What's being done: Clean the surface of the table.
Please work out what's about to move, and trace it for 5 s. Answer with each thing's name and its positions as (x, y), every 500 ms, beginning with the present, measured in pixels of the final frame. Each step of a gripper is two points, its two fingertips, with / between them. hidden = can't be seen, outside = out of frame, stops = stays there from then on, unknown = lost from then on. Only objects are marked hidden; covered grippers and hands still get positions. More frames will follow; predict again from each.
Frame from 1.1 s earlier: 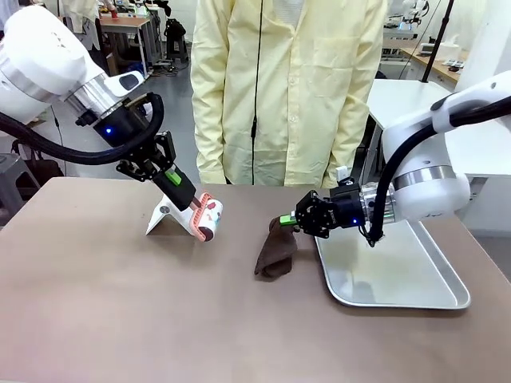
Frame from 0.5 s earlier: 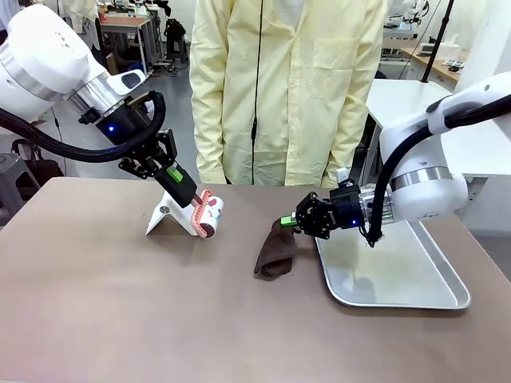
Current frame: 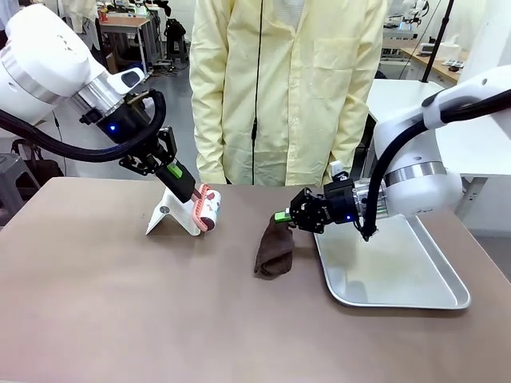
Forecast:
lint roller with black handle: (192, 195) (187, 197) (185, 198) stops
robot's left gripper: (181, 178)/(174, 182) (178, 182)/(171, 186) (178, 182)/(171, 186) (174, 183)/(167, 187) (180, 176)/(153, 191) (173, 176)/(149, 190) (168, 166)/(138, 184) (159, 166)/(133, 186) (107, 164)/(101, 193) (21, 171)/(52, 204) (41, 173)/(65, 207)
robot's right gripper: (276, 220)/(275, 219) (273, 214)/(272, 213) (273, 220)/(272, 218) (274, 222)/(273, 221) (277, 230)/(271, 216) (283, 235)/(273, 213) (283, 234)/(273, 209) (290, 227)/(283, 201) (345, 219)/(357, 185) (410, 208)/(430, 173) (420, 203)/(434, 167)

